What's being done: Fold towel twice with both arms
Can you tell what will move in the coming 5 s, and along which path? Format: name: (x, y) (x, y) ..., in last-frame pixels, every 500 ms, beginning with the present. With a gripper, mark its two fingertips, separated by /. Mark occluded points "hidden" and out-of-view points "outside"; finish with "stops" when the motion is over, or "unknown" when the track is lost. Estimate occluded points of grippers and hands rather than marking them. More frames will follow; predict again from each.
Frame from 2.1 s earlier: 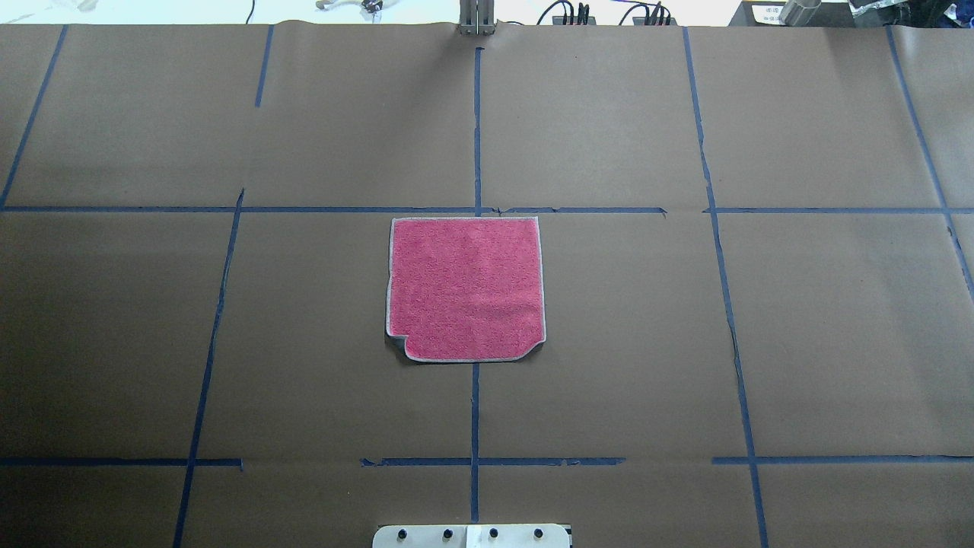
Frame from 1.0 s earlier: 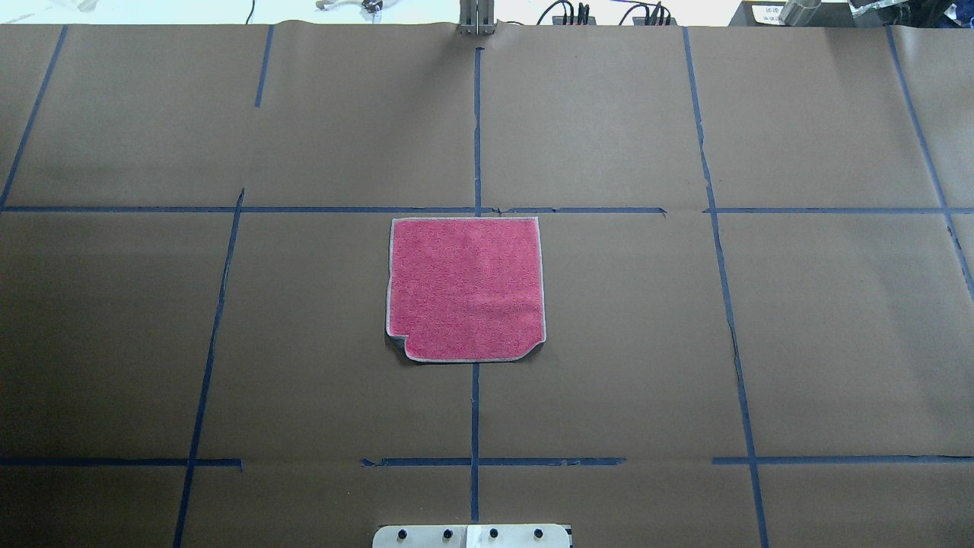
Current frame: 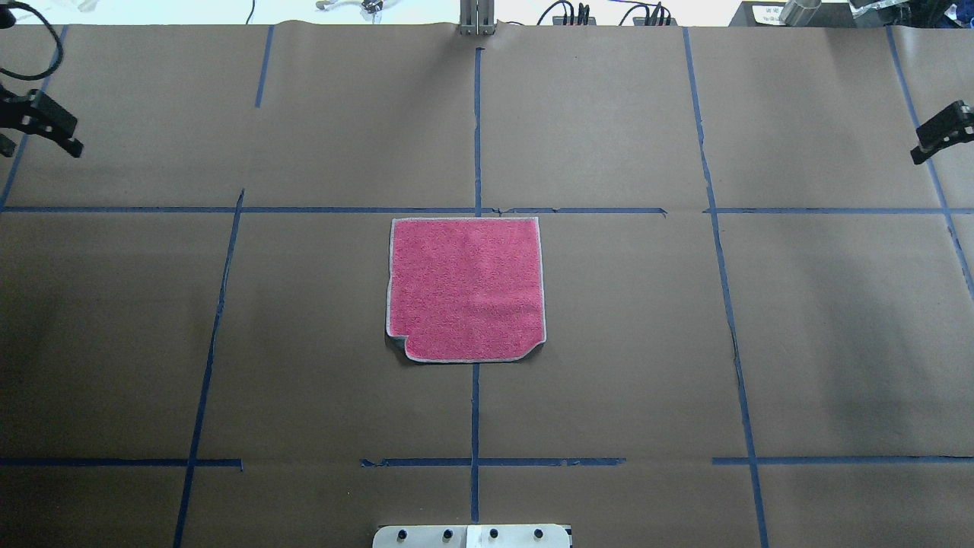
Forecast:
robot's left gripper: (13, 151)/(77, 152) (162, 165)/(224, 156) (274, 218)/(333, 195) (350, 299)/(406, 269) (374, 350)/(429, 319) (373, 356)/(428, 326) (366, 357)/(420, 327) (363, 354)/(416, 326) (365, 350)/(416, 323) (368, 348)/(413, 325) (376, 345)/(407, 330)
robot's right gripper: (915, 162)/outside (785, 180)/(849, 185) (681, 221)/(745, 234) (618, 261)/(680, 280) (565, 302)/(625, 325) (522, 301)/(579, 326) (522, 301)/(578, 326) (522, 302)/(577, 327) (515, 303)/(569, 327) stops

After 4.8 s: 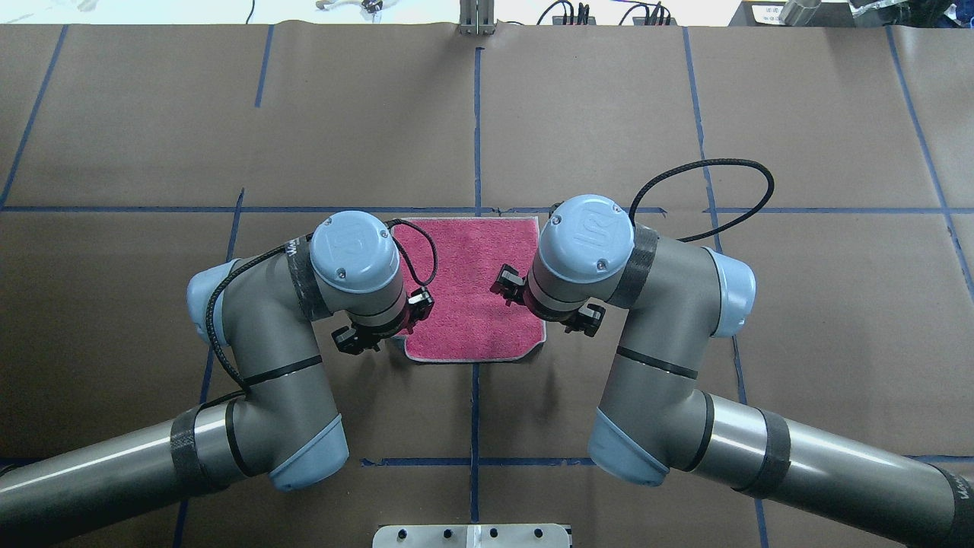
robot's left gripper: (375, 345)/(407, 329) (379, 346)/(408, 330) (384, 349)/(406, 337) (388, 350)/(403, 343) (396, 346)/(396, 346) stops
robot's right gripper: (513, 302)/(566, 326) (511, 301)/(565, 326) (511, 301)/(564, 325) (509, 300)/(563, 325) (508, 300)/(563, 325) (516, 310)/(569, 335) (516, 326)/(568, 351) (514, 331)/(565, 356) (510, 330)/(560, 355) (521, 337)/(546, 350) (530, 343)/(534, 345)

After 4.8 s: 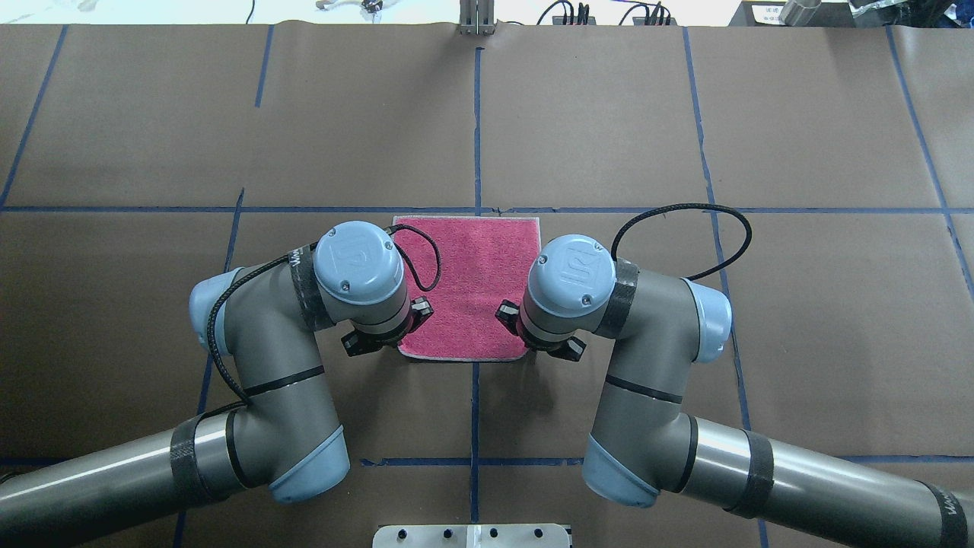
robot's right gripper: (528, 342)/(537, 346) (531, 343)/(532, 344) (529, 337)/(529, 337) (526, 333)/(527, 334) (525, 340)/(526, 341) (527, 342)/(528, 342) (530, 337)/(531, 337) (532, 333)/(533, 334) (532, 331)/(533, 332) (528, 328)/(529, 329) (520, 330)/(521, 331)

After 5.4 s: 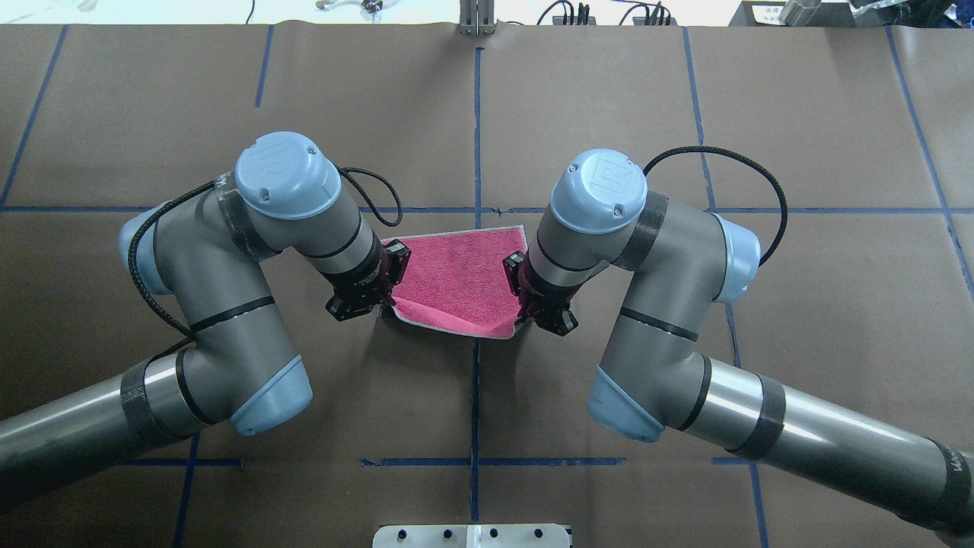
robot's left gripper: (388, 306)/(388, 305) (383, 294)/(383, 294) (380, 287)/(380, 286) (383, 281)/(383, 281) (380, 271)/(380, 271) (380, 267)/(381, 266) (380, 261)/(381, 259) (373, 249)/(385, 229) (342, 228)/(377, 184) (320, 221)/(367, 188) (328, 235)/(379, 213)
robot's right gripper: (524, 317)/(525, 318) (528, 299)/(529, 300) (525, 283)/(526, 284) (520, 269)/(521, 270) (522, 256)/(522, 257) (523, 251)/(523, 252) (517, 244)/(518, 245) (513, 217)/(525, 233) (532, 152)/(569, 192) (582, 145)/(626, 182) (660, 156)/(712, 178)

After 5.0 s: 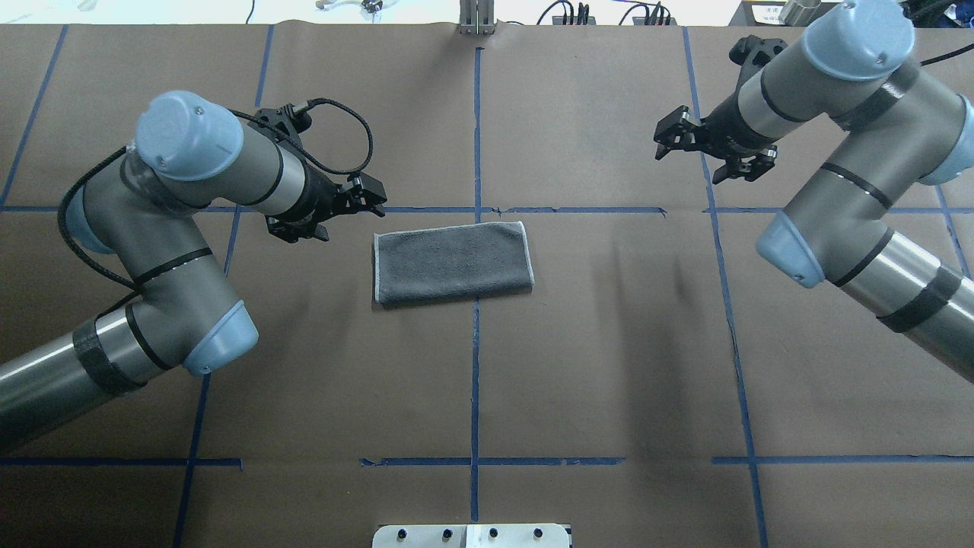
pink and grey towel: (452, 263) (452, 263) (452, 263) (452, 263) (452, 263) (452, 263) (452, 263) (452, 263) (456, 262) (467, 262) (478, 262)
robot's left gripper: (329, 236)/(380, 214) (342, 275)/(393, 258) (343, 288)/(394, 272) (358, 296)/(392, 285) (363, 300)/(393, 291) (367, 306)/(395, 297) (373, 305)/(391, 299) (382, 302)/(383, 302) (383, 297)/(384, 297) (404, 279)/(404, 278) (451, 270)/(451, 270)
robot's right gripper: (663, 156)/(714, 178) (787, 151)/(843, 155) (836, 155)/(894, 154) (839, 158)/(897, 156) (840, 157)/(898, 156) stops

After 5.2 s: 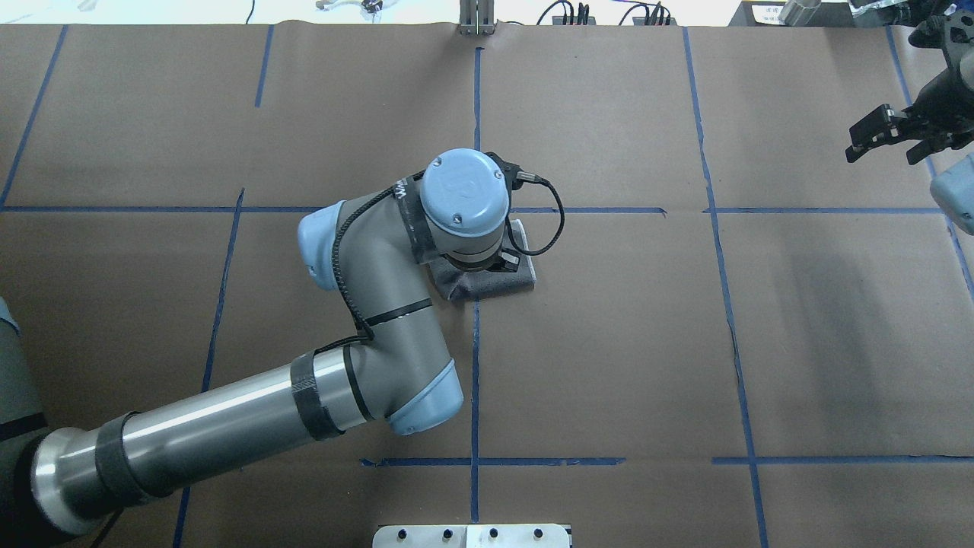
robot's left gripper: (470, 266)/(471, 266) (501, 262)/(502, 262) (524, 269)/(524, 270) (526, 269)/(536, 275) (465, 232)/(517, 255) (367, 189)/(424, 206) (194, 116)/(251, 133) outside/(42, 116) outside outside outside
robot's right gripper: (849, 158)/(906, 159) (854, 158)/(911, 160) (858, 157)/(915, 159) (859, 157)/(916, 160) (860, 148)/(917, 151) (859, 126)/(916, 130) (899, 95)/(960, 93) (971, 90)/outside outside outside outside

